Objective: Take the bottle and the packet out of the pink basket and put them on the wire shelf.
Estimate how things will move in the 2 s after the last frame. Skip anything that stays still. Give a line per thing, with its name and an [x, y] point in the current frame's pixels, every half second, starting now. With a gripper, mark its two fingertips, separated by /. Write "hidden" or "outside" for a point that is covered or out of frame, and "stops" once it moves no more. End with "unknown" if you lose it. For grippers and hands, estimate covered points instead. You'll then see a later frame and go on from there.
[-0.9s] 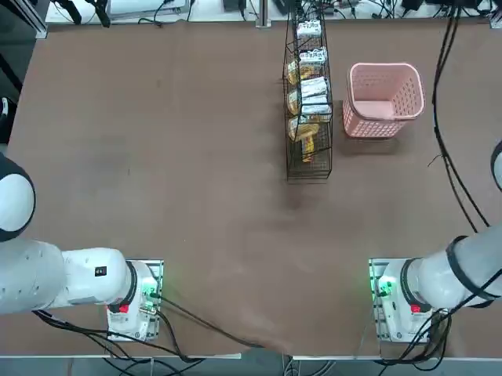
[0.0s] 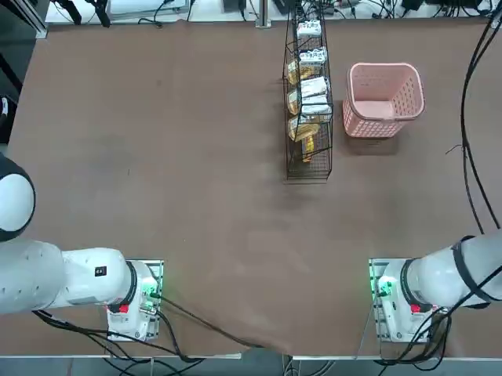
right gripper: outside [441, 4]/[471, 7] [428, 15]/[459, 18] [425, 18]/[455, 20] [423, 20]/[453, 21]

